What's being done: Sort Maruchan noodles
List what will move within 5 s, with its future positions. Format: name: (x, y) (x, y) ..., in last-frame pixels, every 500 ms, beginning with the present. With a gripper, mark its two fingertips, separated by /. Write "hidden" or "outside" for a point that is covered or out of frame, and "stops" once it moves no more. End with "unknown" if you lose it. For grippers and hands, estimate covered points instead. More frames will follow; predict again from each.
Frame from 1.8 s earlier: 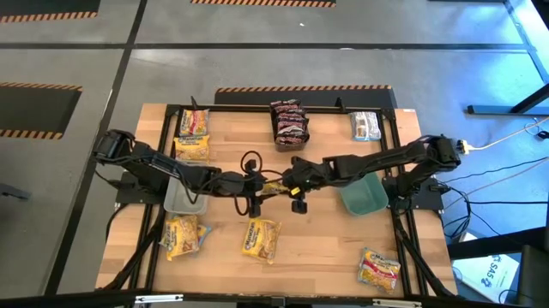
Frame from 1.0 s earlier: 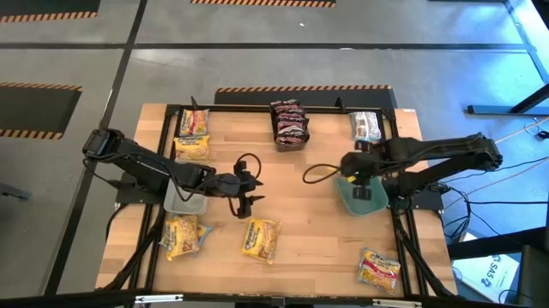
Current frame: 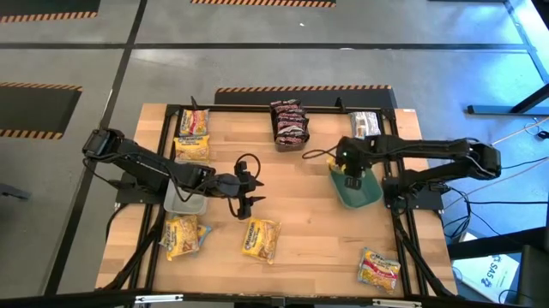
yellow noodle packet: (347, 163) (356, 162) (351, 158) (349, 156) (354, 154) stops
yellow noodle packet: (261, 240) (261, 240) (261, 240) (261, 240) (261, 240) (261, 240) (261, 240) (261, 240) (260, 231) (258, 217) (257, 206)
green plastic container: (356, 183) (357, 173) (355, 170) stops
robot's left gripper: (264, 186)/(265, 197) (264, 186)/(265, 197) (264, 185)/(265, 197) (264, 186)/(266, 197) (265, 187)/(266, 198) (266, 187)/(267, 198) (265, 197)/(265, 208) (257, 225)/(256, 237) (251, 239)/(250, 251) (250, 211)/(252, 221) (248, 213)/(251, 224)
robot's right gripper: (345, 171)/(346, 166) (356, 162)/(360, 159) (349, 161)/(351, 157) (348, 158)/(352, 149) (350, 153)/(355, 141) (348, 152)/(354, 137) (331, 169)/(336, 153) (291, 215)/(291, 201) (281, 229)/(280, 223) (287, 231)/(286, 225) (280, 217)/(281, 208)

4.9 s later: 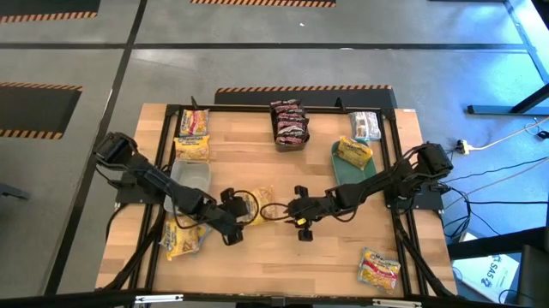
robot's left gripper: (248, 212)/(250, 223) (254, 221)/(256, 232) (247, 216)/(250, 227) (248, 206)/(252, 217) (253, 213)/(256, 223) (249, 206)/(252, 217) (252, 201)/(255, 212) (253, 205)/(255, 216) stops
robot's right gripper: (284, 221)/(284, 213) (270, 202)/(272, 187) (274, 213)/(274, 201) (274, 207)/(275, 195) (274, 210)/(274, 199) (271, 206)/(272, 195) (274, 198)/(276, 183) (272, 200)/(276, 189) (265, 201)/(271, 194) (254, 211)/(260, 203) (255, 211)/(258, 207)

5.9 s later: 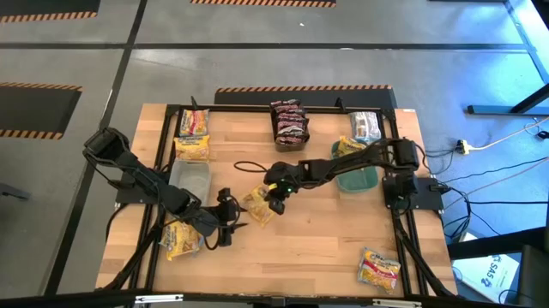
yellow noodle packet: (259, 205) (282, 196) (304, 187) (326, 177) (347, 167) (347, 166) stops
robot's left gripper: (248, 212)/(248, 224) (248, 212)/(249, 224) (248, 212)/(249, 224) (249, 211)/(250, 223) (249, 210)/(250, 222) (249, 211)/(250, 222) (249, 211)/(250, 222) (254, 209)/(255, 221) (259, 206)/(260, 219) (248, 206)/(250, 218) (248, 204)/(251, 216)
robot's right gripper: (265, 200)/(265, 200) (282, 193)/(282, 193) (325, 171)/(325, 171) (358, 152)/(358, 152) (357, 156)/(357, 155) (353, 155)/(353, 153) (356, 156)/(356, 145) (325, 169)/(329, 160) (296, 196)/(298, 187) (329, 182)/(332, 175) (346, 173)/(347, 172)

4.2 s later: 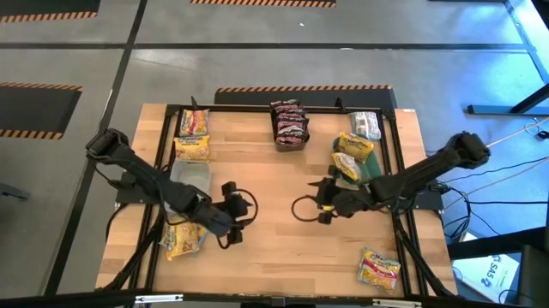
yellow noodle packet: (347, 166) (347, 166) (350, 160) (353, 157) stops
yellow noodle packet: (182, 236) (182, 236) (182, 236) (182, 236) (182, 236) (182, 236) (182, 236) (197, 231) (213, 225) (220, 223) (228, 221)
yellow, red and blue noodle packet: (188, 235) (188, 235) (188, 235) (188, 235) (188, 235) (188, 235) (188, 235) (198, 234) (208, 233) (210, 231) (212, 230)
robot's left gripper: (253, 206)/(255, 218) (248, 205)/(250, 217) (248, 204)/(251, 216) (248, 203)/(251, 215) (259, 210)/(261, 222) (212, 236)/(216, 247) (159, 238)/(165, 249) (167, 233)/(171, 244) (202, 224)/(206, 235) (222, 228)/(224, 240) (196, 231)/(201, 241)
robot's right gripper: (305, 194)/(307, 185) (337, 181)/(338, 179) (354, 160)/(354, 160) (359, 148)/(359, 148) (322, 171)/(322, 171) (293, 211)/(293, 211) (292, 215)/(292, 215) stops

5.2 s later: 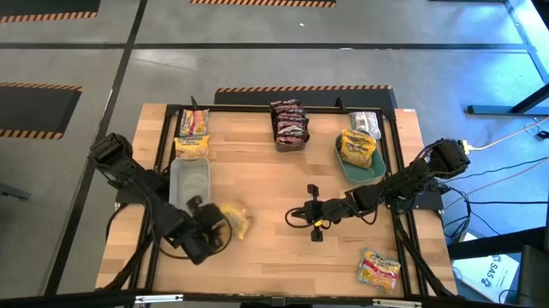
yellow noodle packet: (231, 220) (260, 209) (260, 210) (257, 208) (259, 208) (261, 209) (263, 209) (267, 211) (269, 212) stops
robot's left gripper: (217, 215)/(222, 226) (239, 210)/(244, 220) (253, 212)/(257, 222) (252, 209)/(256, 219) (254, 203)/(260, 213) (251, 214)/(256, 224) (250, 200)/(255, 209) (256, 201)/(260, 212) (260, 219)/(264, 230) stops
robot's right gripper: (291, 215)/(291, 215) (291, 216)/(291, 216) (281, 199)/(281, 199) (276, 205)/(276, 205) (279, 212)/(279, 212) (272, 190)/(272, 190) (280, 212)/(280, 212) (280, 216)/(280, 216) (274, 196)/(276, 188) (270, 199)/(272, 186) (269, 206)/(271, 196)

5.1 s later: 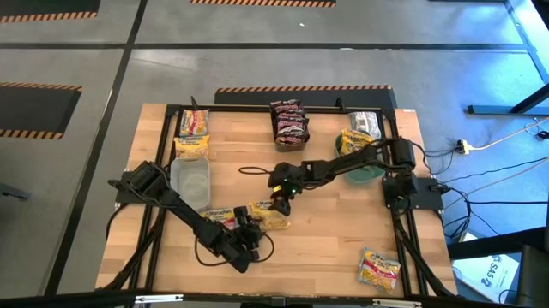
yellow noodle packet: (269, 216) (272, 220) (272, 220) (271, 213) (270, 213) (280, 206) (306, 191) (346, 173) (350, 167) (354, 162) (356, 158)
robot's right gripper: (269, 208)/(271, 198) (272, 219)/(273, 211) (271, 221)/(272, 213) (267, 219)/(268, 211) (268, 214)/(269, 210) (278, 210)/(279, 206) (305, 197)/(305, 193) (349, 174)/(349, 168) (356, 159)/(357, 154) (355, 161)/(356, 157) (352, 157)/(353, 152)

